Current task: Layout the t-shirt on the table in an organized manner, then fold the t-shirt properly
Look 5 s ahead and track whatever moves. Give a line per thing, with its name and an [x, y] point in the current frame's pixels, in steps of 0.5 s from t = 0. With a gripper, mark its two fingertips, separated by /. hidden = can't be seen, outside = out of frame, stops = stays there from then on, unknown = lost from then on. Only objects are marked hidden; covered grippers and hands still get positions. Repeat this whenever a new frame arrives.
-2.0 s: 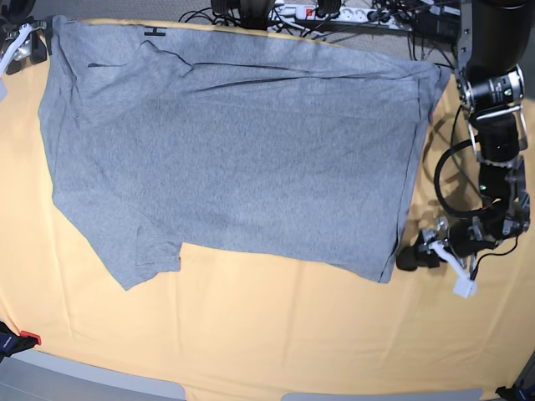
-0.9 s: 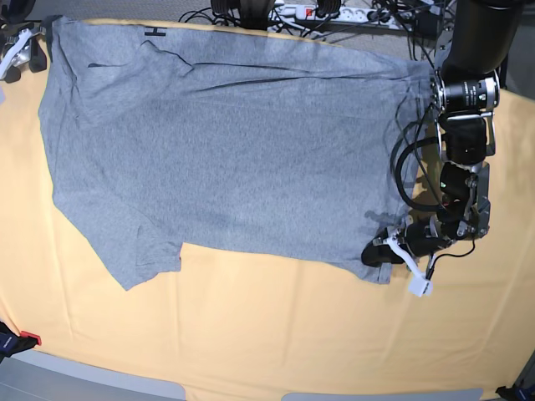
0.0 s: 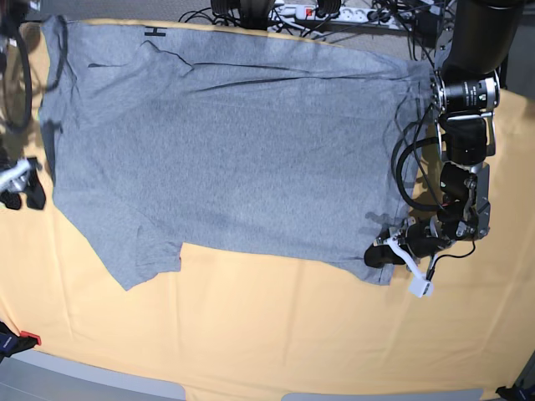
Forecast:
grey t-shirt: [229, 145] [229, 145] [229, 145] [232, 150] [234, 156] [232, 163] [231, 171] [230, 170] [228, 164] [230, 169] [235, 167]
robot's left gripper: [372, 258]/[371, 258] [372, 258]/[371, 257] [372, 258]/[371, 258] [372, 258]/[371, 258] [377, 290]/[376, 290] [377, 288]/[376, 288] [366, 287]/[365, 287] [366, 296]/[365, 295] [385, 270]/[384, 270] [394, 276]/[394, 275] [389, 274]/[388, 273]
robot's right gripper: [44, 210]/[23, 212] [64, 229]/[53, 220] [99, 226]/[88, 218] [98, 234]/[97, 234] [88, 259]/[87, 259] [87, 268]/[86, 268] [85, 252]/[84, 252] [80, 240]/[78, 241] [75, 243]/[74, 244] [88, 248]/[87, 249] [102, 245]/[101, 246]

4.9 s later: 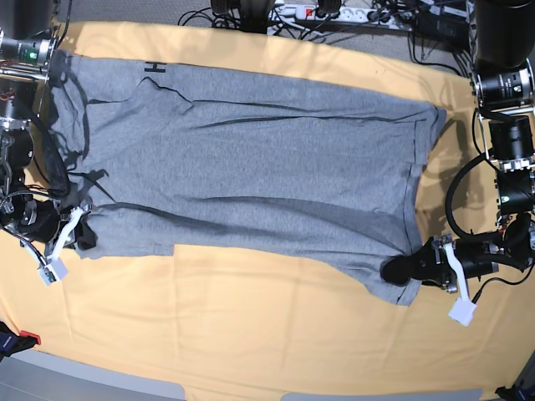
grey t-shirt: [236, 167] [233, 161] [228, 152] [227, 144] [225, 139] [224, 134] stops
robot's left gripper: [388, 275]/[388, 275] [391, 269]/[391, 268] [389, 233]/[389, 232] [391, 214]/[390, 213] [391, 182]/[390, 181] [394, 169]/[394, 169] [399, 175]/[388, 156] stops
robot's right gripper: [100, 248]/[99, 248] [84, 243]/[82, 244] [90, 227]/[89, 227] [78, 213]/[77, 214] [85, 198]/[84, 199] [79, 184]/[78, 185] [84, 184]/[65, 196] [81, 211]/[63, 223] [115, 208]/[93, 212] [142, 204]/[122, 211] [129, 226]/[127, 227]

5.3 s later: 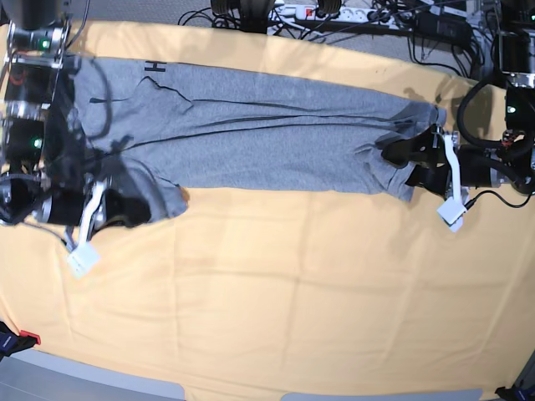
robot's left gripper: [398, 175]/[387, 156] [398, 175]/[387, 156] [398, 177]/[387, 158] [399, 177]/[387, 158] [432, 215]/[418, 197] [490, 242]/[474, 228] [487, 241]/[471, 227] [488, 240]/[472, 227] [510, 241]/[493, 231] [490, 190]/[472, 183] [464, 169]/[448, 166]
robot's right gripper: [148, 220]/[147, 221] [133, 156]/[131, 158] [120, 98]/[118, 100] [111, 80]/[109, 82] [110, 79]/[108, 81] [93, 76]/[91, 78] [112, 88]/[94, 105] [79, 124]/[78, 124] [80, 142]/[79, 142] [96, 121]/[95, 122] [96, 121]/[95, 122]

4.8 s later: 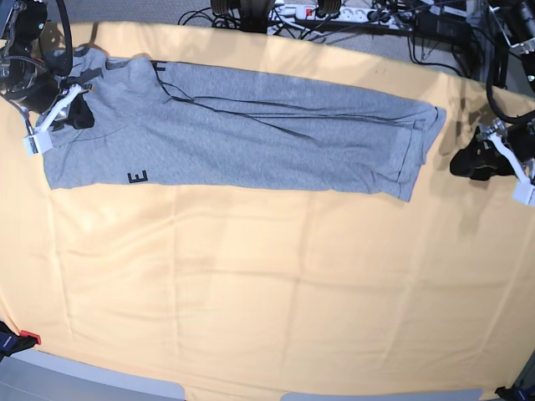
grey t-shirt: [227, 128] [227, 128] [227, 128] [227, 128] [227, 128] [227, 128] [230, 128] [236, 129] [247, 130] [243, 131] [235, 133]
robot's left gripper: [473, 176]/[455, 170] [461, 158]/[447, 158] [441, 156]/[428, 154] [438, 154]/[425, 152] [440, 156]/[424, 152] [407, 152]/[392, 146] [397, 143]/[395, 142] [420, 154]/[418, 153] [436, 160]/[434, 159] [431, 164]/[429, 163] [425, 174]/[423, 172]
robot's right gripper: [96, 121]/[95, 121] [96, 121]/[95, 122] [96, 121]/[95, 122] [96, 121]/[95, 122] [96, 121]/[95, 122] [96, 121]/[95, 122] [96, 121]/[95, 122] [95, 128]/[94, 128] [103, 135]/[102, 135] [116, 123]/[115, 124] [124, 121]/[123, 121]

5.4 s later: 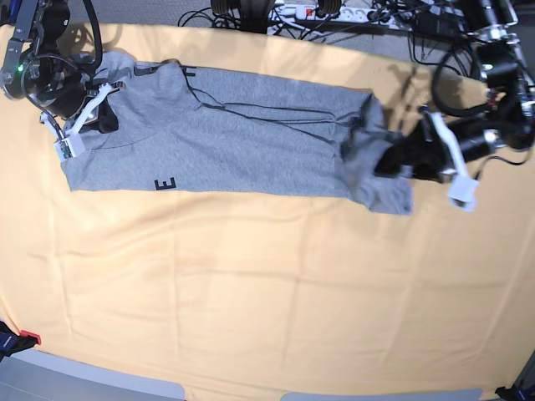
grey t-shirt: [228, 134] [209, 132] [193, 130] [192, 130] [194, 130] [194, 130] [194, 130] [193, 130] [193, 130] [176, 132] [166, 138]
robot's left gripper: [374, 170]/[372, 167] [284, 146]/[283, 143] [268, 160]/[266, 157] [263, 164]/[251, 138] [292, 177]/[292, 176] [382, 181]/[382, 181] [412, 184]/[412, 184] [411, 178]/[411, 177] stops
robot's right gripper: [124, 120]/[123, 121] [124, 119]/[123, 119] [123, 118]/[122, 119] [124, 117]/[123, 118] [123, 121]/[122, 122] [102, 153]/[99, 155] [55, 127]/[28, 128] [68, 106]/[56, 103] [119, 111]/[108, 113] [77, 140]/[75, 140] [76, 157]/[73, 159]

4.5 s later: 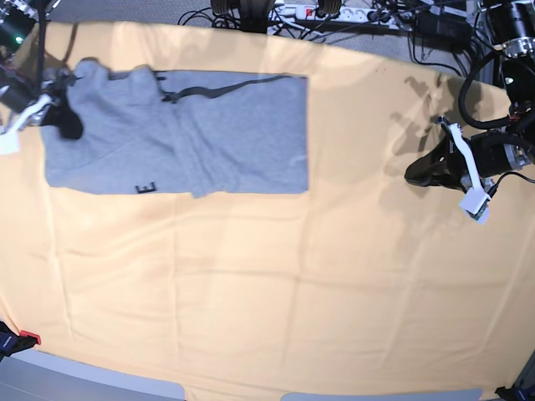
grey t-shirt: [176, 132] [166, 138] [201, 137] [216, 138] [238, 140] [247, 140] [247, 140] [247, 140] [247, 140] [243, 144] [242, 145]
robot's left gripper: [410, 177]/[410, 177] [410, 177]/[410, 177] [410, 177]/[410, 177] [410, 176]/[410, 176] [413, 175]/[413, 175] [399, 175]/[399, 175] [308, 112]/[308, 112] [264, 57]/[264, 57] [272, 66]/[272, 65] [283, 108]/[283, 108] [307, 202]/[307, 202]
robot's right gripper: [77, 140]/[75, 140] [76, 157]/[73, 159] [205, 132]/[203, 136] [256, 130]/[249, 143] [283, 125]/[258, 178] [232, 192]/[230, 194] [211, 236]/[210, 237] [212, 225]/[211, 226] [205, 208]/[205, 209] [192, 181]/[191, 182] [191, 126]/[190, 128]

